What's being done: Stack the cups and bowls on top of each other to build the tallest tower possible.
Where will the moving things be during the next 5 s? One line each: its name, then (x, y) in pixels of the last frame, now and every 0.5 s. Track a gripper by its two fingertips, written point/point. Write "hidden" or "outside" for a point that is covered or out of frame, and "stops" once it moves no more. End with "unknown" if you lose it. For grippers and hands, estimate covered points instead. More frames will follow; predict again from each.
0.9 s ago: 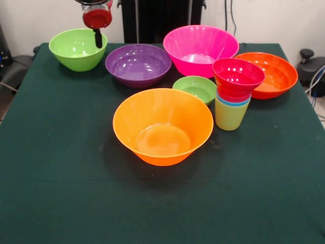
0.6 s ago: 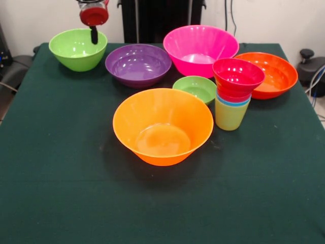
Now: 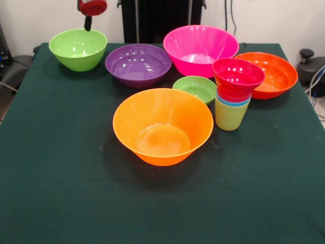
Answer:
large green bowl: (78, 50) (78, 50) (78, 50) (78, 50) (78, 50) (78, 50) (78, 50) (78, 48) (76, 44) (72, 41) (67, 34)
gripper: (85, 28)/(80, 13) (79, 48)/(73, 35) (88, 61)/(82, 49) (99, 68)/(93, 56) (103, 63)/(96, 52) (106, 55)/(99, 44) (104, 58)/(98, 47) (100, 66)/(94, 56) (92, 60)/(92, 60) (84, 56)/(84, 56) (75, 49)/(75, 49)

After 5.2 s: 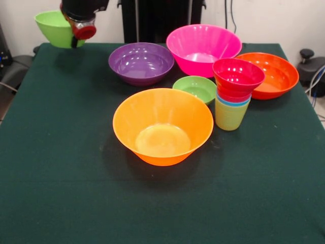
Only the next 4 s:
large green bowl: (64, 29) (55, 24) (52, 36) (59, 43) (71, 36) (93, 38) (120, 43) (136, 24) (141, 6)
gripper: (73, 46)/(73, 46) (64, 42)/(64, 42) (60, 55)/(60, 55) (67, 65)/(67, 65) (80, 59)/(80, 59) (104, 62)/(104, 62) (136, 75)/(136, 75) (155, 60)/(155, 60) (157, 22)/(157, 22)

